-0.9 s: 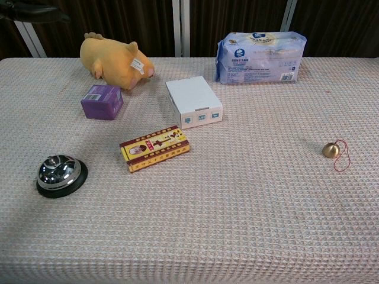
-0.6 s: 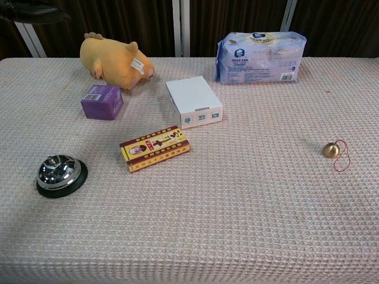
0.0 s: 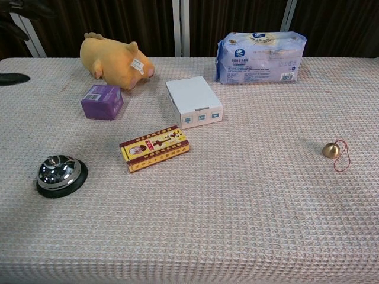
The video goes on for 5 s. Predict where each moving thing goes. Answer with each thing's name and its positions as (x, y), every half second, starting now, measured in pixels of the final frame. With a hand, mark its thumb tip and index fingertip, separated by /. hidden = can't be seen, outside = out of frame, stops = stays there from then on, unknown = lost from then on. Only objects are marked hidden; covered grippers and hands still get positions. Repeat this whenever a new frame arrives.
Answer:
small brass bell with red string: (332, 150) (332, 150) (332, 150) (332, 150) (332, 150) (332, 150) (331, 150) (329, 145) (324, 122) (331, 109) (339, 110)
right robot hand: outside (378, 109)/(333, 72) (348, 138)/(323, 114) (346, 144)/(329, 126) (343, 146)/(332, 134) (339, 145)/(332, 138) (337, 145)/(332, 141) (335, 140)/(331, 137) (332, 117)/(328, 113) (338, 104)/(335, 100) (347, 105)/(343, 101)

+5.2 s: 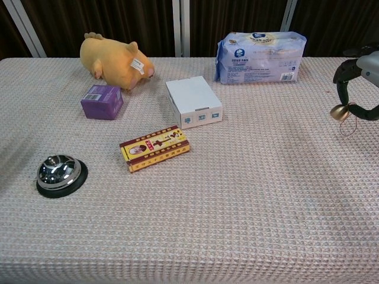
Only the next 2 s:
small brass bell with red string: (340, 113) (336, 140) (334, 149) stops
right robot hand: (349, 108)/(345, 104) (342, 134)/(339, 131) (341, 145)/(334, 139) (344, 150)/(323, 131) outside

